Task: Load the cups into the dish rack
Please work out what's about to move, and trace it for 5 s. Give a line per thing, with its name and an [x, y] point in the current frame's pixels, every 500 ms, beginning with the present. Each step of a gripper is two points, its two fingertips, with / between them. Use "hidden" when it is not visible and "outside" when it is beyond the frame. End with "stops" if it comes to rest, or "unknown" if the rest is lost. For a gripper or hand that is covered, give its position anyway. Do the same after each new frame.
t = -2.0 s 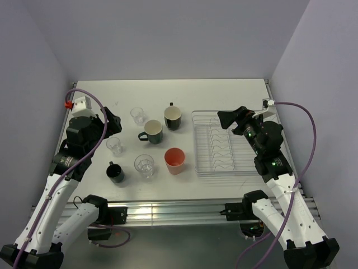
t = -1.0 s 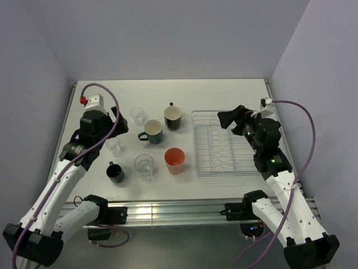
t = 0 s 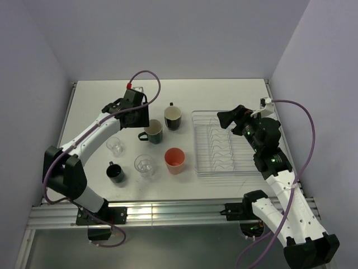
dark green mug: [152, 132] [152, 132] [152, 132] [151, 126] [150, 107] [156, 102] [157, 98] [164, 101] [167, 103] [168, 104] [170, 105]
robot's left gripper: [135, 124]/[146, 124] [138, 129]/[147, 129] [142, 130]/[146, 130] [143, 130]/[144, 130] [134, 101]/[134, 101] [148, 103]/[148, 103] [152, 99]/[151, 99] [159, 103]/[159, 102] [162, 104]/[162, 104] [163, 105]/[163, 104] [165, 106]/[164, 105]
robot's right gripper: [219, 112]/[234, 117] [219, 113]/[234, 118] [218, 113]/[234, 118] [218, 112]/[233, 117] [214, 113]/[228, 117] [193, 111]/[203, 105] [181, 107]/[190, 97] [175, 107]/[183, 94] [167, 111]/[175, 98] [166, 111]/[173, 100] [168, 111]/[175, 101]

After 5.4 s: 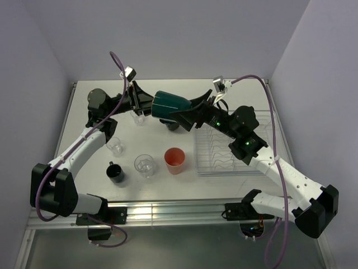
dark green mug: [171, 106] [175, 107] [184, 109] [232, 105] [245, 120] [240, 127] stops
robot's left gripper: [165, 106]/[164, 103] [165, 107]/[163, 102] [153, 106]/[153, 101] [137, 110]/[143, 105] [136, 114]/[142, 110] [136, 116]/[143, 112] [136, 117]/[143, 112] [136, 117]/[143, 113] [135, 118]/[143, 113] [134, 119]/[142, 114] [130, 122]/[139, 117]
robot's right gripper: [170, 112]/[177, 103] [171, 112]/[179, 104] [180, 112]/[191, 106] [227, 101]/[245, 107] [240, 116]/[257, 122] [234, 122]/[251, 128] [232, 125]/[247, 130] [232, 124]/[248, 129] [231, 123]/[248, 129] [234, 119]/[252, 125] [240, 110]/[259, 117]

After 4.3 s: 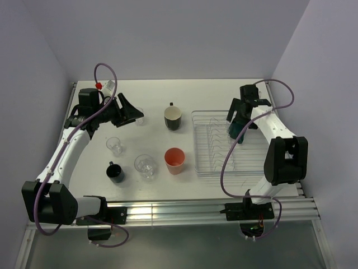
black mug with cream interior: [173, 117] [173, 117] [173, 117] [173, 117] [173, 117] [173, 119] [162, 101] [157, 93] [156, 96] stops
robot's left gripper: [135, 119]/[143, 114] [131, 121]/[139, 116] [146, 114]/[156, 111] [157, 115]/[166, 113] [159, 118]/[167, 116] [165, 118]/[165, 118] [152, 106]/[152, 106] [152, 100]/[152, 100] stops
robot's right gripper: [232, 122]/[249, 127] [239, 113]/[258, 120] [228, 109]/[248, 115] [224, 110]/[244, 115] [225, 110]/[245, 115] [225, 110]/[245, 115] [220, 110]/[240, 114] [192, 100]/[205, 100] [180, 102]/[187, 98] [168, 104]/[174, 99] [158, 106]/[164, 101]

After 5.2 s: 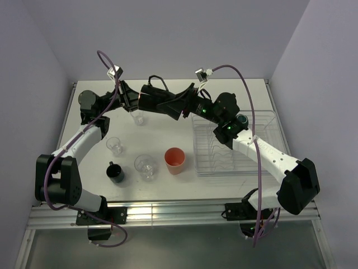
black mug with cream interior: [157, 99] [157, 99] [168, 102] [226, 102] [259, 114] [261, 122] [259, 127] stops
robot's left gripper: [152, 100]/[152, 100] [153, 100]/[153, 100] [156, 102]/[154, 98] [142, 101]/[146, 95] [135, 121]/[142, 116] [136, 127]/[144, 123] stops
robot's right gripper: [157, 105]/[163, 99] [156, 103]/[162, 99] [166, 106]/[174, 103] [218, 98]/[235, 102] [253, 112]/[272, 120] [254, 120]/[272, 127] [252, 124]/[269, 131] [250, 128]/[266, 135] [251, 128]/[267, 135] [251, 126]/[268, 133] [255, 121]/[273, 130]

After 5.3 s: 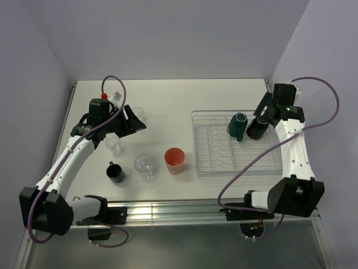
large clear glass: [145, 166] [145, 166] [145, 166] [145, 166] [145, 166] [144, 147] [143, 117] [171, 102] [183, 102] stops
robot's left gripper: [136, 130]/[145, 126] [145, 146]/[157, 145] [140, 154]/[153, 153] [136, 157]/[148, 155] [128, 161]/[138, 159] [136, 166]/[138, 165] [128, 128]/[128, 128] [173, 103]/[173, 103] [179, 102]/[179, 102] stops
robot's right gripper: [261, 115]/[280, 125] [227, 115]/[248, 121] [209, 118]/[230, 121] [209, 118]/[230, 120] [209, 117]/[230, 120] [209, 117]/[230, 120] [209, 118]/[229, 120] [193, 104]/[210, 105] [190, 103]/[204, 99] [184, 103]/[194, 95] [179, 106]/[188, 98]

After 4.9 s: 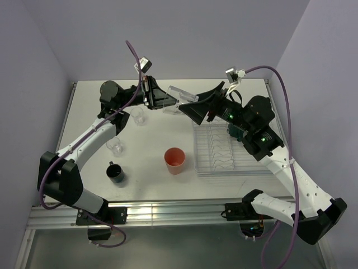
large clear glass: [180, 101] [181, 102] [191, 104] [223, 108] [257, 131] [260, 140] [260, 143] stops
robot's left gripper: [179, 101]/[179, 101] [180, 103]/[180, 102] [180, 103]/[179, 101] [157, 102]/[162, 97] [143, 117]/[151, 113] [141, 125]/[149, 122] [141, 125]/[149, 123] [141, 125]/[149, 123] [140, 125]/[148, 123] [140, 126]/[148, 123] [138, 130]/[147, 127]
robot's right gripper: [180, 105]/[188, 97] [180, 108]/[187, 101] [185, 109]/[194, 104] [221, 105]/[237, 109] [251, 129]/[266, 138] [256, 137]/[270, 147] [256, 139]/[268, 150] [257, 138]/[268, 149] [256, 134]/[271, 148] [258, 131]/[273, 145] [253, 123]/[268, 137]

